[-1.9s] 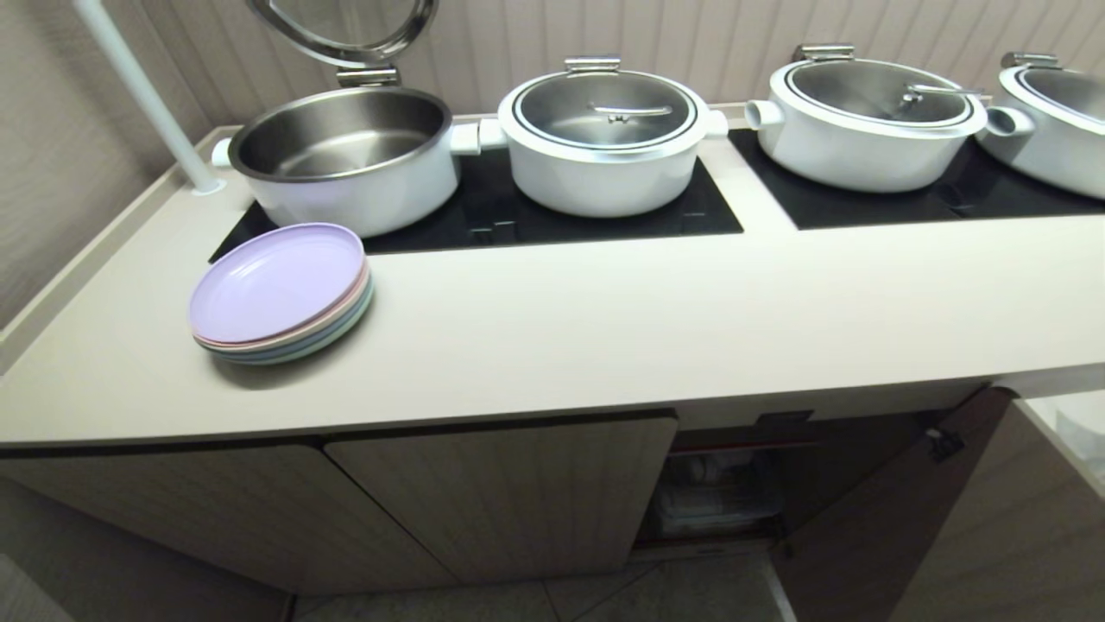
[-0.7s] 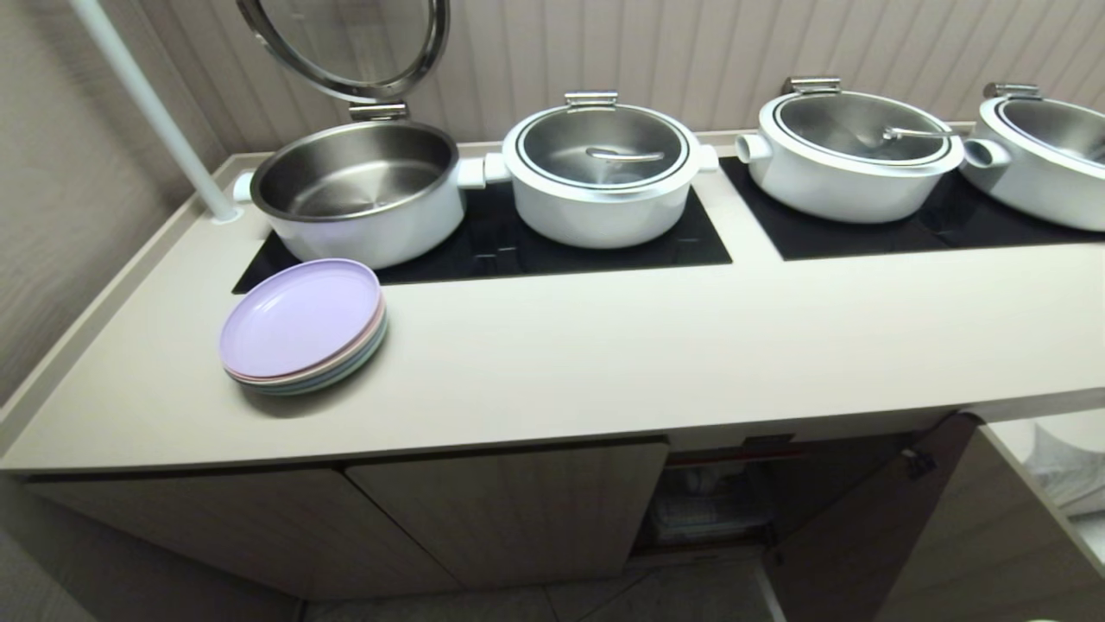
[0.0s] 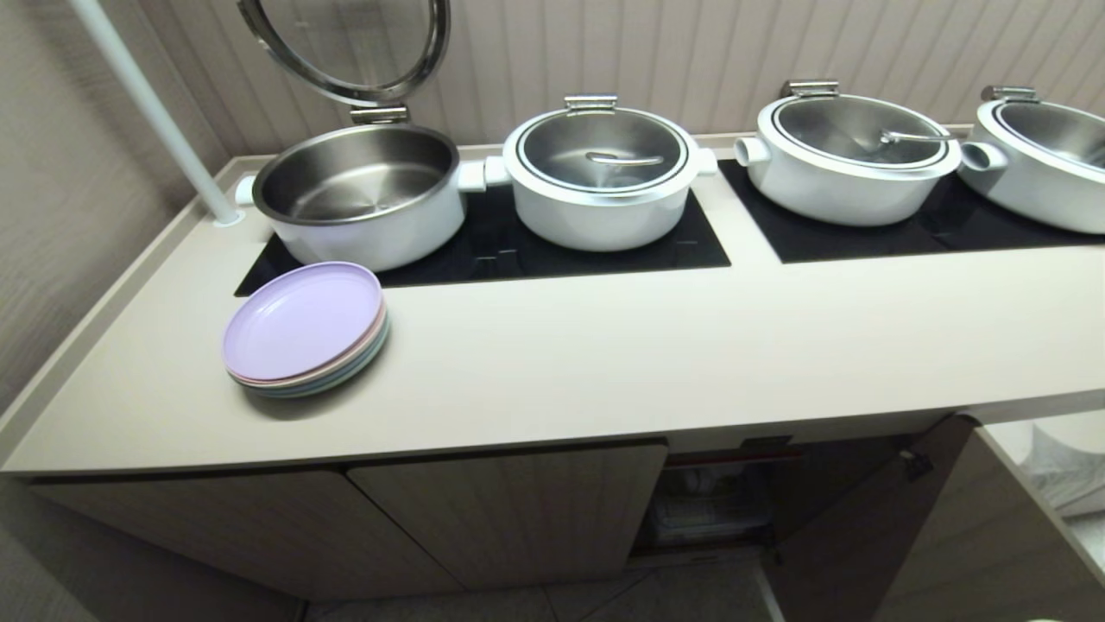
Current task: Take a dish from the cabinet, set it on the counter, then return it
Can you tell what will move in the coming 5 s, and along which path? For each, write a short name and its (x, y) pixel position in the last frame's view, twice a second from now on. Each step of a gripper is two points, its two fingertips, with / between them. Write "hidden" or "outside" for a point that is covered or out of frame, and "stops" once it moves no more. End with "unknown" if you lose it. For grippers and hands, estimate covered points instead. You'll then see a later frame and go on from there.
white bowl: hidden (1015, 609) (967, 517) (896, 400) (844, 362) (821, 349) (816, 350) (811, 351) (806, 355) stops
robot's right gripper: outside outside (1019, 500)/(1025, 499) (941, 396)/(947, 396) (880, 366)/(886, 368) (875, 368)/(880, 369) (863, 359)/(868, 360) (852, 358)/(857, 358) (849, 363)/(854, 364) (843, 367)/(848, 368) (836, 364)/(842, 365)

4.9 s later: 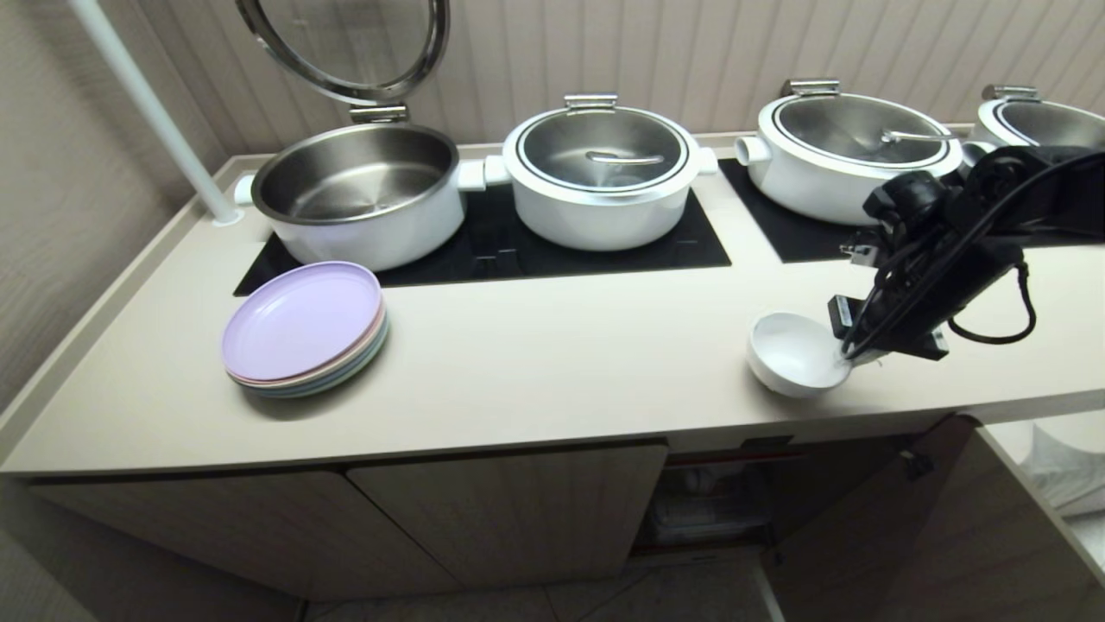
robot's right gripper: (838, 365)/(843, 366) (836, 365)/(841, 366) (835, 363)/(840, 364) (813, 358)/(858, 366) (794, 326)/(857, 338) (792, 261)/(862, 270) (814, 125)/(892, 125) (873, 99)/(927, 89) (984, 100)/(987, 99) (1064, 91)/(1068, 91) (1069, 275)/(1074, 275)

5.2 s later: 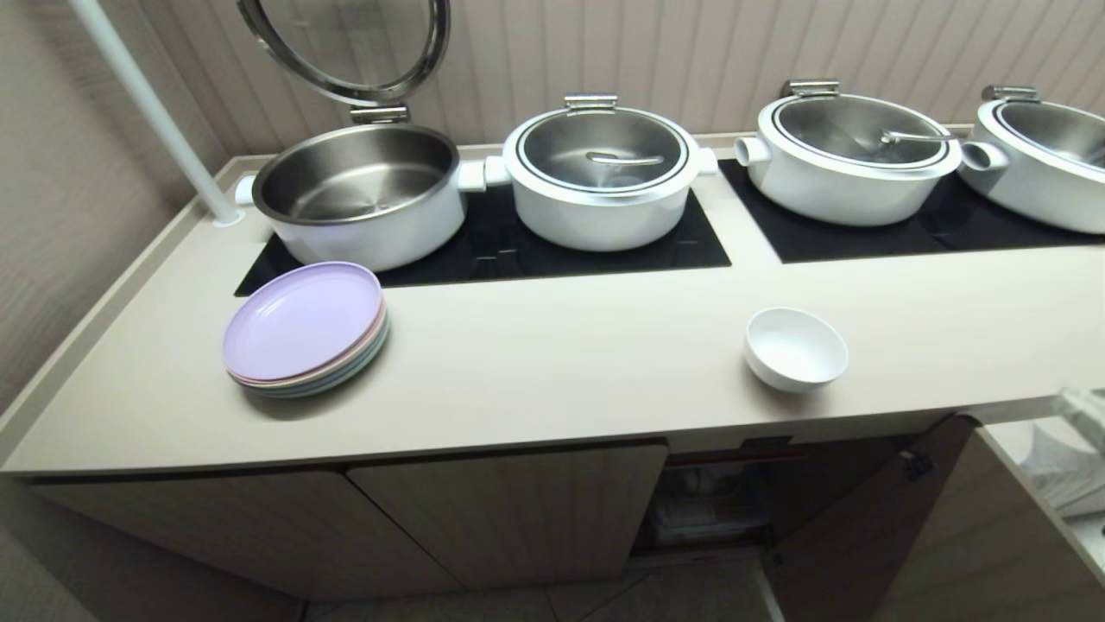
robot's right gripper: (1066, 395)/(1071, 394) outside outside outside outside outside outside outside (1034, 320)/(1036, 319) (917, 307)/(919, 306) (874, 337)/(890, 330)

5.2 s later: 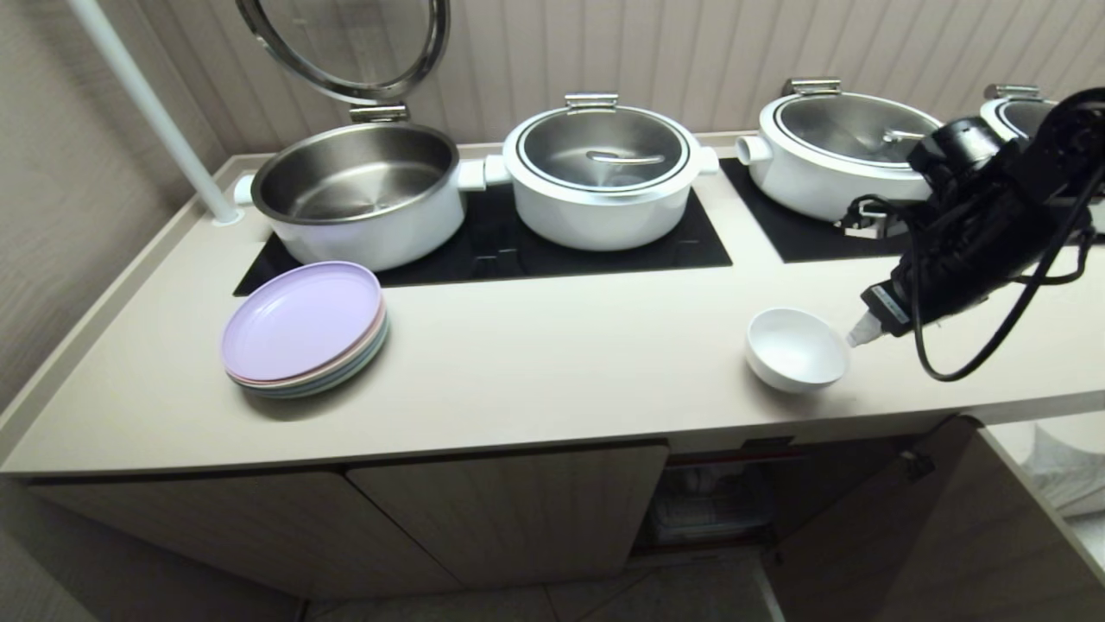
white bowl: (796, 349) (796, 349) (796, 349) (796, 349) (797, 349) (787, 344) (777, 341) (794, 348) (820, 361) (864, 396) (920, 445)
robot's right gripper: (856, 340)/(888, 326) (821, 336)/(875, 316) (794, 342)/(854, 324) (774, 352)/(834, 336) (781, 349)/(822, 339) (798, 341)/(806, 339) (803, 339)/(810, 337) (820, 346)/(826, 345) (847, 359)/(854, 359) (890, 392)/(898, 392) (950, 440)/(958, 441)

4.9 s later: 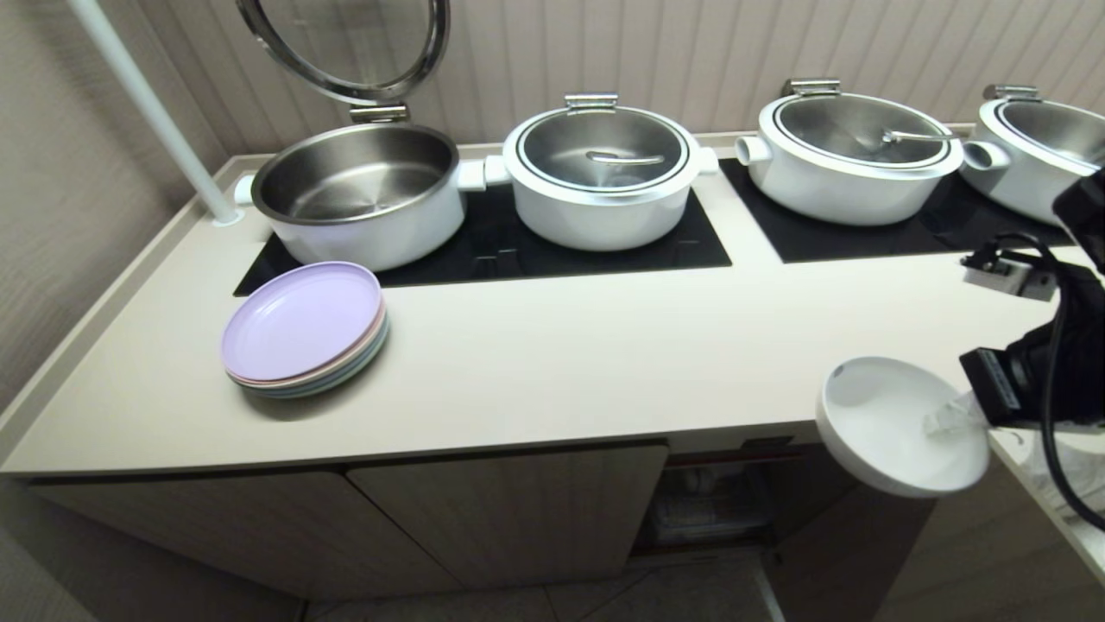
white bowl: (903, 427) (963, 493) (1007, 573) hidden hidden hidden hidden hidden hidden hidden hidden
robot's right gripper: (931, 422)/(940, 423) (1001, 494)/(1010, 494) (1047, 561)/(1055, 560) outside outside outside outside outside outside outside outside

